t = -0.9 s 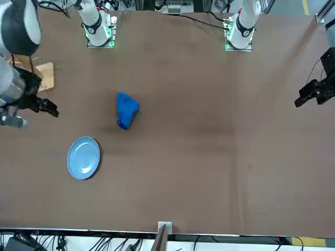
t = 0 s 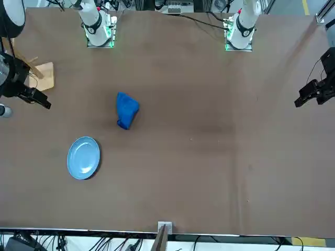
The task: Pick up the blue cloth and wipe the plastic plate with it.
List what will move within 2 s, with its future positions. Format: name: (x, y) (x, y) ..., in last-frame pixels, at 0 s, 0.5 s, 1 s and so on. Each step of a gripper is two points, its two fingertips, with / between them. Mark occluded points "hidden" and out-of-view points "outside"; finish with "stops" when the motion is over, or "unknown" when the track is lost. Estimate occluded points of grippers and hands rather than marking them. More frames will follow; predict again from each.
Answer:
left gripper: (49, 109)/(51, 105) (49, 105)/(51, 100) (49, 101)/(51, 96) (46, 98)/(48, 93) (44, 96)/(47, 92)

